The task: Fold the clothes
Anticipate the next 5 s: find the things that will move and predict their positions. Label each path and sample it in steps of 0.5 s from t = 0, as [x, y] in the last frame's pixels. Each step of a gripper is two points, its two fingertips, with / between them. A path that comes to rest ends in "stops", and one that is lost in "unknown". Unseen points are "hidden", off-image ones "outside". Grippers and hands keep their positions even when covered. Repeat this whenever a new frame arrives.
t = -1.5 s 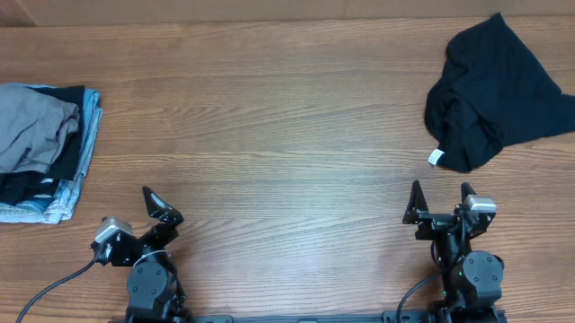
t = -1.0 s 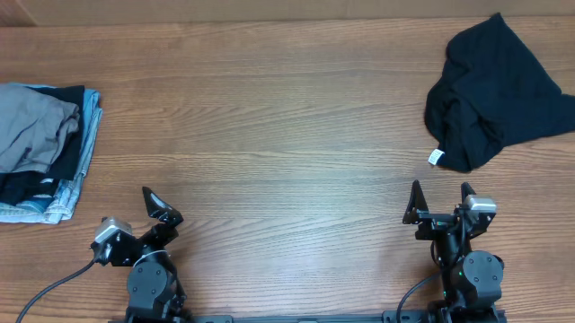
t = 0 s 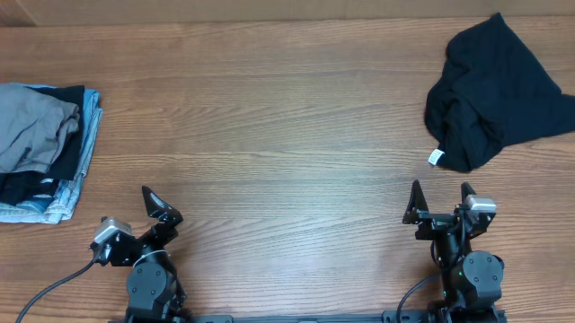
black T-shirt: [494, 95] [494, 95] [494, 95] [494, 95] [494, 95] [494, 95] [492, 93] [452, 102] [372, 129] [336, 139] [334, 138]
robot's left gripper: [107, 219]/[144, 189] [136, 193]/[183, 181] [155, 108]/[214, 119] [223, 118]/[266, 130] [218, 104]/[263, 116] [217, 108]/[262, 119] [214, 109]/[259, 118] [245, 103]/[285, 117] [230, 99]/[270, 109] [166, 108]/[217, 107] [253, 136]/[288, 139]
robot's right gripper: [415, 184]/[461, 185] [426, 176]/[471, 179] [472, 121]/[530, 130] [403, 122]/[448, 129] [431, 115]/[477, 124] [441, 128]/[477, 135] [454, 129]/[454, 129] [447, 63]/[448, 63] [331, 91]/[331, 91] [315, 108]/[355, 91] [379, 114]/[425, 119]

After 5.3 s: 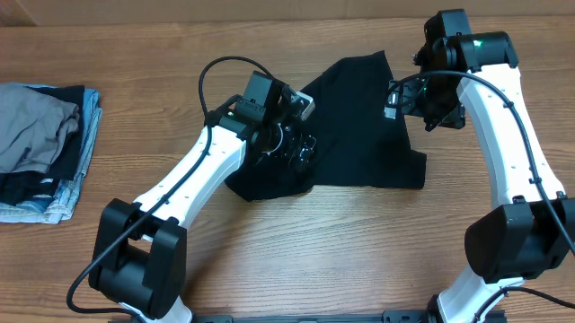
black T-shirt: [334, 138] [334, 138] [334, 138] [334, 138] [332, 136] [323, 133] [307, 132] [291, 131] stops
robot's left gripper: [284, 138]/[315, 154] [277, 134]/[313, 147] [292, 133]/[316, 140] [302, 139]/[302, 139] [282, 101]/[282, 101] [230, 81]/[230, 81] [151, 46]/[160, 44] [165, 101]/[209, 97] [190, 111]/[230, 100] [165, 112]/[202, 97] [164, 112]/[201, 96]
robot's right gripper: [386, 116]/[431, 123] [387, 120]/[433, 127] [387, 121]/[433, 128] [388, 121]/[434, 128] [408, 114]/[452, 126] [401, 115]/[445, 127] [353, 128]/[396, 130] [336, 129]/[378, 127] [298, 128]/[329, 137] [261, 131]/[281, 151] [269, 136]/[269, 136]

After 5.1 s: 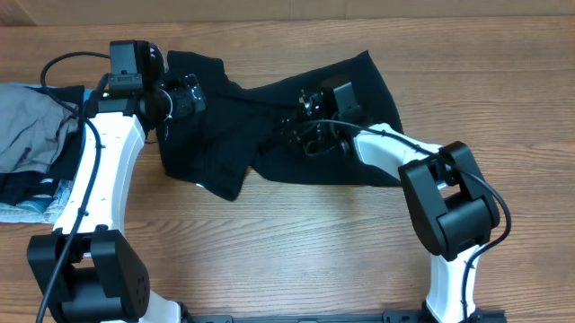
black T-shirt: [287, 131] [285, 138] [283, 147] [284, 155] stops
robot's left gripper: [163, 112]/[201, 96] [158, 118]/[197, 102] [152, 108]/[191, 92] [162, 110]/[202, 98] [207, 121]/[208, 121] [187, 132]/[187, 132] [191, 137]/[191, 137] [192, 121]/[192, 121] [198, 105]/[198, 105] [199, 106]/[199, 106] [200, 100]/[200, 100]
robot's right gripper: [267, 137]/[267, 137] [268, 178]/[268, 178] [304, 249]/[304, 249] [270, 209]/[309, 208] [360, 70]/[360, 70] [351, 91]/[351, 91] [351, 89]/[351, 89] [387, 87]/[387, 87] [400, 88]/[400, 88] [359, 82]/[359, 82] [372, 76]/[372, 76]

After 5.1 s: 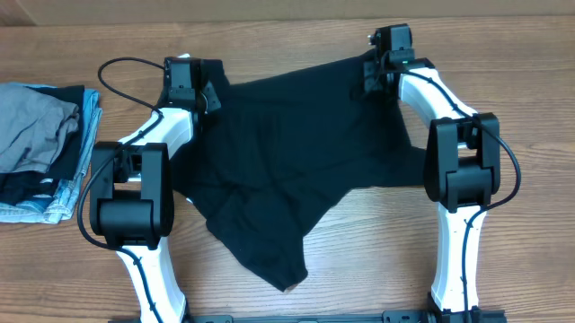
black T-shirt: [286, 153] [322, 136] stops
robot's left gripper: [200, 95]/[200, 95] [220, 87]/[220, 87] [236, 84]/[236, 84] [236, 100]/[236, 100] [266, 121]/[269, 121] [264, 125]/[267, 126] [262, 139]/[272, 140] [228, 182]/[250, 183] [241, 219]/[271, 220] [236, 232]/[267, 224] [247, 215]/[263, 211]
robot's right gripper: [379, 76]/[379, 76] [434, 77]/[434, 77] [424, 76]/[449, 81] [431, 87]/[472, 104] [418, 140]/[452, 165] [430, 154]/[442, 169] [429, 156]/[439, 168] [428, 147]/[453, 172] [426, 143]/[457, 171] stops

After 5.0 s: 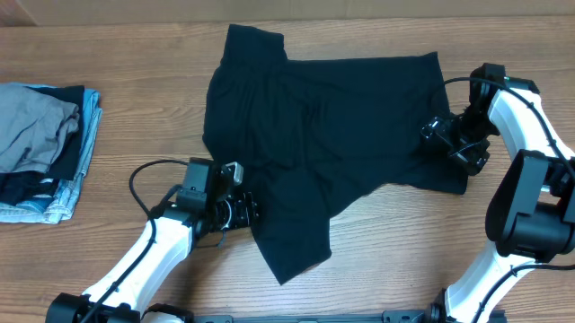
black T-shirt: [322, 136] [322, 136] [322, 134] [323, 131] [324, 128] [325, 125] [322, 119] [320, 115] stops
robot's left gripper: [247, 215]/[263, 211] [253, 201]/[253, 201] [257, 184]/[257, 184] [262, 185]/[262, 185] [264, 180]/[264, 180] [254, 156]/[254, 156] [234, 143]/[234, 143] [224, 140]/[224, 140] [214, 136]/[215, 135] [209, 132]/[209, 132] [207, 127]/[207, 127]
robot's right gripper: [423, 145]/[456, 171] [423, 145]/[456, 171] [420, 145]/[437, 160] [415, 149]/[429, 165] [422, 159]/[422, 159] [415, 150]/[415, 150] [409, 141]/[409, 141] [407, 127]/[412, 131] [390, 126]/[417, 140] [362, 156]/[362, 156] [346, 174]/[346, 174]

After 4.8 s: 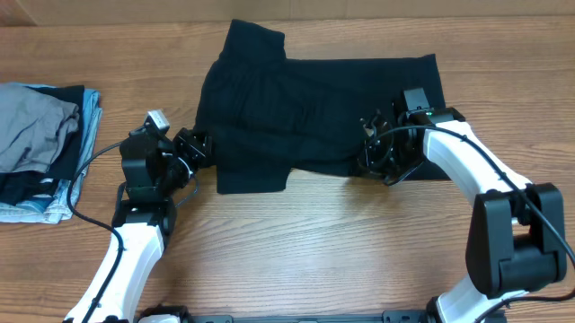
robot's left gripper: [208, 131]/[208, 131] [207, 126]/[207, 126] [206, 126]/[206, 126] [199, 122]/[199, 121] [181, 134]/[194, 113] [183, 162]/[202, 141] [191, 151]/[215, 133] [203, 154]/[222, 131] [202, 155]/[222, 132] [207, 147]/[227, 128] [215, 126]/[234, 112]
robot's right gripper: [350, 176]/[350, 176] [337, 165]/[337, 165] [333, 144]/[333, 144] [330, 127]/[330, 127] [325, 132]/[345, 124] [305, 130]/[334, 141] [288, 156]/[316, 135] [293, 159]/[319, 133] [294, 161]/[320, 135] [295, 164]/[323, 141] [296, 166]/[324, 143]

